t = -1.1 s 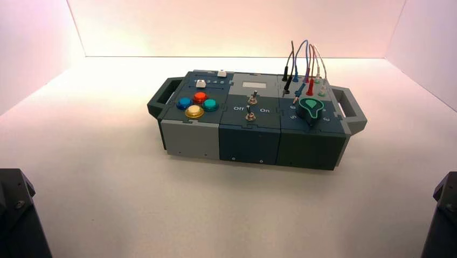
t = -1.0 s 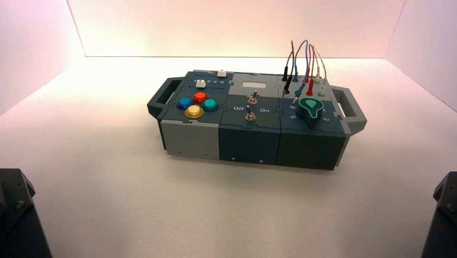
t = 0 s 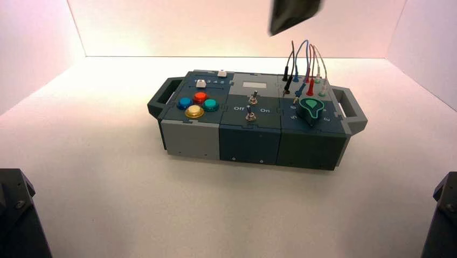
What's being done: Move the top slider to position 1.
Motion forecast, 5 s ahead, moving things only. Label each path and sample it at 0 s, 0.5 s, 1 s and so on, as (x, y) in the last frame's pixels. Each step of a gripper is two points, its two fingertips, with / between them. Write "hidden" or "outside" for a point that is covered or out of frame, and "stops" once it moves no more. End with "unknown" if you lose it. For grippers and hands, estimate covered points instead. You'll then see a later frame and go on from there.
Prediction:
white slider knob: (222, 73) (222, 73) (222, 73) (222, 73) (222, 73) (215, 73) (205, 73) (204, 73) (206, 73) stops
black gripper: (270, 34)/(273, 35) (249, 53)/(252, 53) (228, 71)/(231, 72) (230, 76)/(232, 76) (228, 76)/(231, 76) (220, 76)/(222, 76) (210, 78)/(212, 78) (199, 76)/(201, 76) (202, 76)/(204, 76) (207, 76)/(209, 76) (214, 77)/(216, 77)

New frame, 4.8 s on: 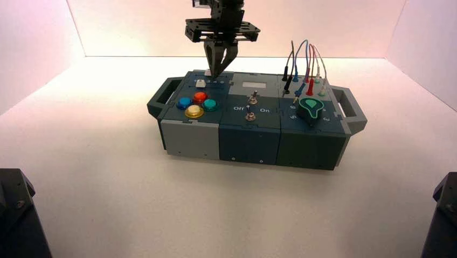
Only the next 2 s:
white slider knob: (209, 73) (209, 73) (205, 72) (198, 72) (199, 72)
black gripper: (214, 78)/(216, 78) (214, 76)/(216, 76) (211, 75)/(213, 75) (203, 73)/(205, 73) (202, 71)/(204, 71)

